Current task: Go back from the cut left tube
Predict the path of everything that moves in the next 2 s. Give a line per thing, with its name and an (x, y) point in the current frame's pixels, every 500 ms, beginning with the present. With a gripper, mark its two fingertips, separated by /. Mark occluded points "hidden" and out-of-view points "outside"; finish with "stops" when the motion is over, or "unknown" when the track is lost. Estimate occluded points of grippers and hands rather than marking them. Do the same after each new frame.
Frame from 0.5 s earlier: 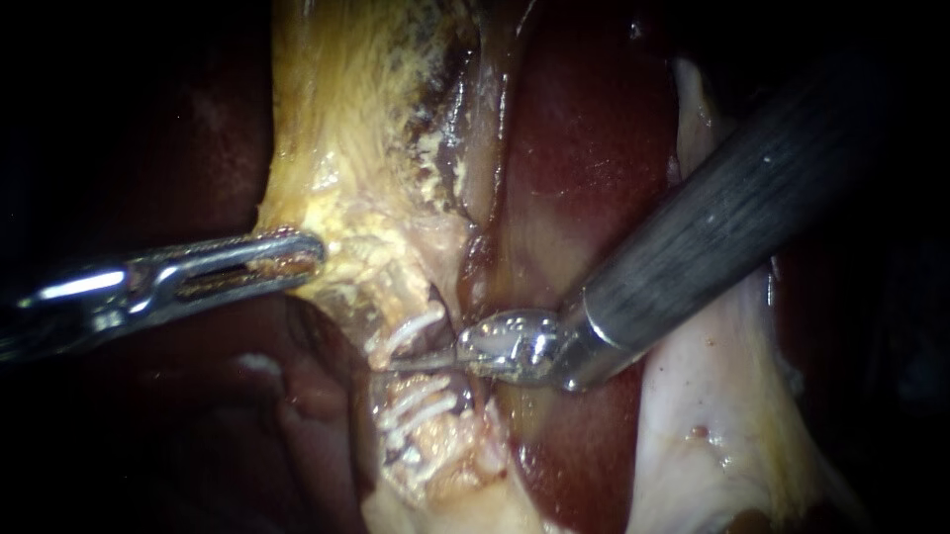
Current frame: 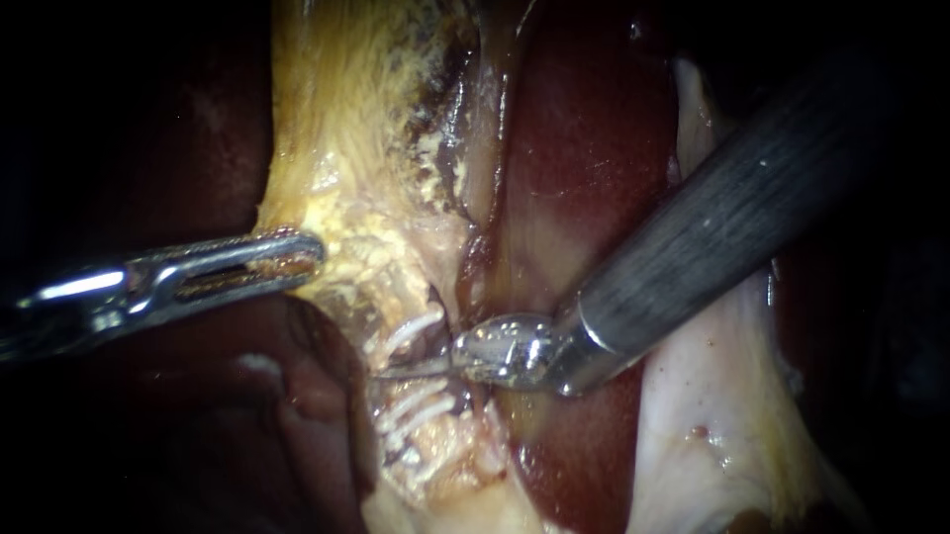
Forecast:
right gripper: (384, 369)/(368, 375) (395, 352)/(373, 403) (414, 348)/(398, 408) (479, 314)/(478, 388) (533, 277)/(542, 357)

